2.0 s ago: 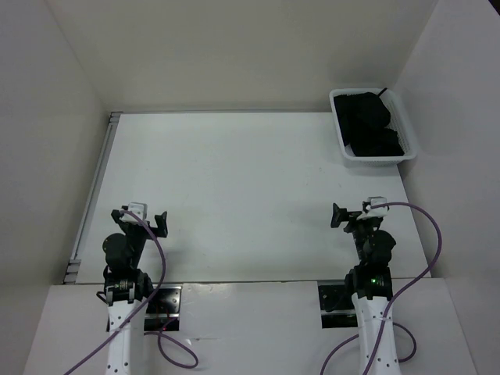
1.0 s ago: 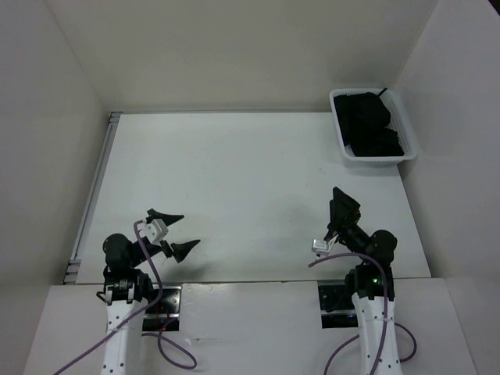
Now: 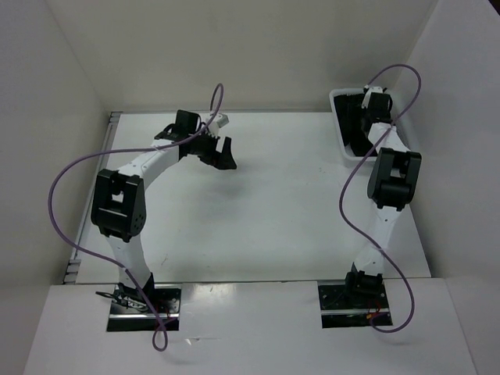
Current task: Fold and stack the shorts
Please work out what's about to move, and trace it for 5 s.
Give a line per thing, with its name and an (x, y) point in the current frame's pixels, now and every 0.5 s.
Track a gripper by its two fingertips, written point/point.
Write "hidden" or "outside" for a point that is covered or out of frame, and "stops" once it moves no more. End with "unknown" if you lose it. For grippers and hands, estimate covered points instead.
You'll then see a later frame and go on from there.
black shorts: (367, 126) (367, 123) (366, 108) (291, 125) (257, 170) (252, 186) (252, 186) (252, 186) (253, 185) (231, 160) (233, 157)
robot's left gripper: (221, 159)/(236, 167) (220, 163)/(236, 170) (189, 133)/(210, 145) (136, 137)/(164, 145) (151, 159)/(175, 167) (183, 195)/(199, 203) (211, 201)/(226, 211) (226, 201)/(241, 213) (232, 205)/(232, 205) (168, 152)/(168, 152) (148, 151)/(148, 151)
robot's right gripper: (350, 126)/(372, 126) (360, 126)/(360, 126) (376, 39)/(376, 39) (312, 11)/(312, 11) (294, 135)/(316, 128) (252, 144)/(268, 131) (235, 137)/(252, 124) (235, 149)/(240, 145) (243, 142)/(243, 142) (267, 94)/(267, 94) (300, 104)/(300, 104)

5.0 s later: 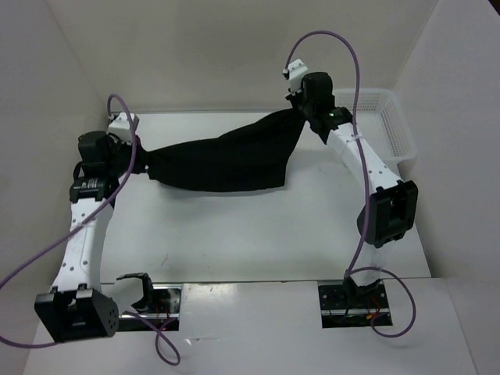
black shorts: (233, 157) (229, 176) (229, 177) (229, 178) (228, 178) (209, 141) (205, 145) (212, 155) (225, 175) stops
robot's left gripper: (150, 154)/(150, 154) (166, 177)/(166, 177) (162, 192)/(162, 192) (158, 194)/(158, 194) (157, 195)/(157, 195) (121, 129)/(121, 129) (100, 115)/(100, 115) (111, 106)/(111, 106) (156, 147)/(163, 147) (177, 175)/(193, 179) (189, 222)/(204, 226)
robot's right gripper: (299, 105)/(299, 105) (266, 115)/(285, 104) (272, 160)/(286, 152) (274, 189)/(286, 182) (277, 194)/(277, 194) (268, 103)/(268, 103) (275, 104)/(275, 104) (282, 108)/(282, 108) (260, 123)/(273, 124) (276, 151)/(293, 147) (281, 177)/(297, 172)

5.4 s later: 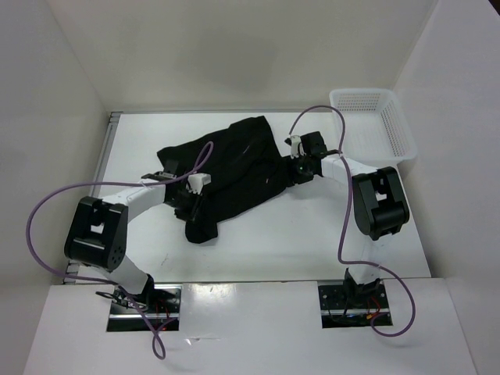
robot's left gripper: (199, 224)/(204, 226) (190, 199)/(190, 199) (191, 195)/(205, 199) (205, 228)/(221, 240) (201, 229)/(201, 229) (165, 192)/(178, 192) (168, 218)/(186, 217) (174, 218)/(188, 218) (175, 223)/(188, 224) (179, 229)/(191, 230) (180, 235)/(192, 237)
robot's right gripper: (283, 185)/(293, 182) (288, 183)/(288, 183) (284, 177)/(284, 177) (284, 178)/(284, 178) (285, 179)/(285, 179) (285, 178)/(285, 178) (283, 171)/(283, 171) stops

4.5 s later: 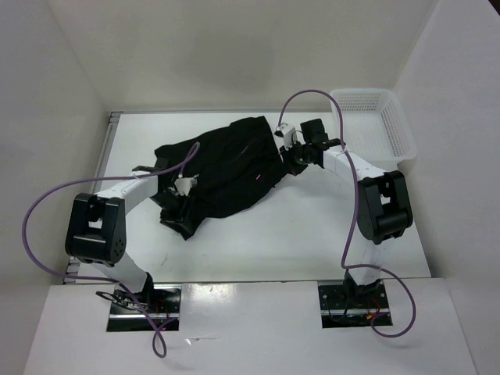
black shorts: (221, 170) (221, 170) (221, 161) (208, 125) (227, 182) (230, 197) (229, 209) (229, 213) stops
robot's left gripper: (180, 231)/(192, 232) (181, 234)/(191, 237) (188, 208)/(188, 208) (131, 142)/(131, 142) (152, 224)/(152, 224) (160, 243)/(160, 243) (154, 246)/(168, 248) (153, 219)/(172, 221) (166, 205)/(175, 206) (160, 184)/(177, 186) (173, 177)/(187, 178)
robot's right gripper: (283, 171)/(283, 171) (284, 171)/(284, 171) (281, 161)/(281, 161) (284, 113)/(284, 113) (295, 186)/(295, 186) (297, 215)/(297, 215) (305, 239)/(303, 228) (302, 227)/(304, 211) (289, 162)/(302, 153) (284, 161)/(296, 156) (287, 165)/(298, 160)

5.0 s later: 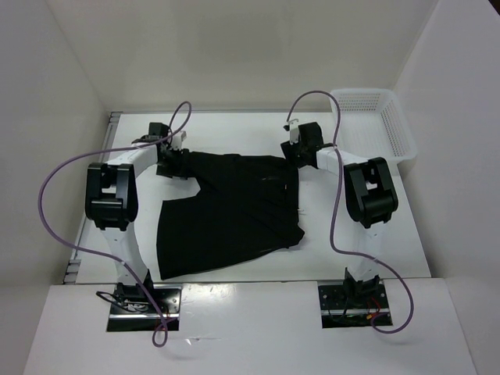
robot's left gripper: (173, 177)/(187, 178) (187, 175)/(187, 175) (165, 196)/(165, 196) (156, 174)/(173, 175) (182, 173)/(197, 175) (181, 168)/(182, 168) (182, 208)/(189, 211) (176, 171)/(191, 174) (185, 164)/(194, 166) (191, 173)/(191, 173) (193, 204)/(194, 204)
robot's right gripper: (287, 165)/(298, 160) (290, 164)/(291, 163) (294, 151)/(294, 151) (284, 151)/(284, 151) (283, 152)/(283, 152) (283, 154)/(283, 154) (281, 154)/(281, 154) (282, 158)/(282, 158) (282, 160)/(282, 160) stops

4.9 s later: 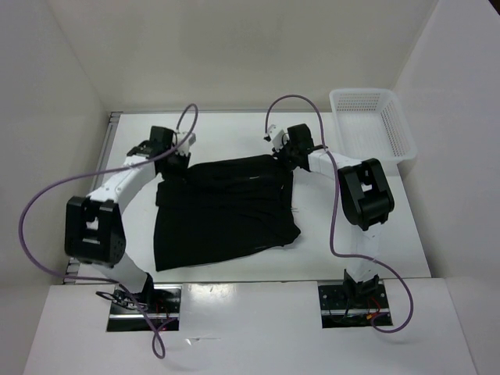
black shorts: (223, 211) (223, 212) (223, 213) (223, 213) (223, 213) (223, 213) (220, 204) (219, 181) (224, 181) (225, 193) (225, 201)
robot's left gripper: (188, 182)/(188, 182) (185, 214)/(193, 216) (183, 194)/(191, 196) (175, 201)/(182, 203) (176, 204)/(184, 206) (182, 207)/(182, 207) (179, 170)/(179, 170) (150, 121)/(150, 121) (159, 151)/(159, 151) (166, 227)/(166, 227) (162, 223)/(162, 223)
robot's right gripper: (283, 163)/(283, 163) (282, 164)/(282, 164) (283, 167)/(283, 167) (283, 167)/(283, 167) (282, 168)/(282, 168) (282, 168)/(282, 168) (284, 166)/(284, 166) (280, 125)/(280, 125) (279, 130)/(279, 130) (293, 189)/(293, 189) (295, 187)/(295, 187)

